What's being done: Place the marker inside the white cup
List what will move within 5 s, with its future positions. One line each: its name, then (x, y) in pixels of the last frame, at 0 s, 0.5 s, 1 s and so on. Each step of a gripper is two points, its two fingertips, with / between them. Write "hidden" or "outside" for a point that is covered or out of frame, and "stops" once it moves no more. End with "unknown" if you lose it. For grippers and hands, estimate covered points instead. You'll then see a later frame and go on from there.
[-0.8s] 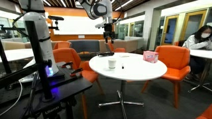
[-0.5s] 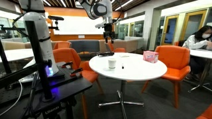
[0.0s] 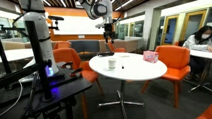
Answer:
marker with black cap: (123, 66) (123, 66) (123, 66) (123, 66) (123, 66) (123, 66) (122, 64) (119, 60) (116, 56) (110, 54) (110, 54)
gripper: (113, 43)/(107, 43) (119, 45)/(112, 45) (125, 53)/(117, 53) (127, 58)/(119, 58) (127, 62)/(120, 62) (126, 65)/(121, 64) (124, 64)/(122, 64) (124, 58)/(122, 58) (117, 53)/(115, 53) (111, 50)/(109, 50) (110, 49)/(109, 49)

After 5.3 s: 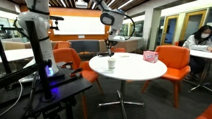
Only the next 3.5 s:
marker with black cap: (110, 54) (111, 56) (113, 57) (113, 59) (112, 61) (112, 61) stops
gripper: (110, 49)/(108, 49) (111, 51)/(110, 51) (113, 53)/(112, 53) (114, 54)/(112, 54) (114, 55)/(110, 54) (117, 51)/(109, 50) (115, 46)/(107, 45) unknown

